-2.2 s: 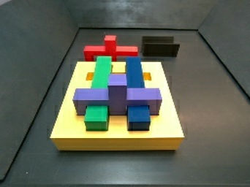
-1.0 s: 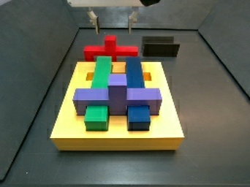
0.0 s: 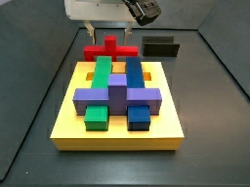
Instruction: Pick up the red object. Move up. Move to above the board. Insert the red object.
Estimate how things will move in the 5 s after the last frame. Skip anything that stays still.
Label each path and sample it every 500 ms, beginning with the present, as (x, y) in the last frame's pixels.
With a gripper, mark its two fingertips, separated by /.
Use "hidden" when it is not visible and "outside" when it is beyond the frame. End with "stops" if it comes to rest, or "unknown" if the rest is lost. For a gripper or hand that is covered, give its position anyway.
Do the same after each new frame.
red three-pronged block: (111, 50) (110, 50) (109, 50) (109, 49) (110, 50) (108, 26) (106, 2) (111, 1) (116, 2) (121, 21) (123, 37)
robot gripper: (95, 45)/(124, 46) (103, 45)/(116, 46) (102, 45)/(115, 45) (102, 44)/(115, 44) (103, 45)/(116, 45) outside outside outside outside outside (114, 23)/(133, 24)

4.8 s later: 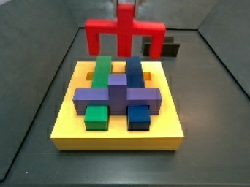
red three-pronged block: (125, 32) (121, 45) (118, 47) (118, 52) (118, 57) (118, 57) stops
robot gripper: (116, 17)/(135, 18) (112, 33)/(130, 34) (107, 36)/(126, 36) (108, 41)/(126, 41) (109, 46)/(126, 46) (109, 46)/(127, 47) (110, 47)/(128, 47) (110, 48)/(127, 48) (109, 48)/(127, 49) stops

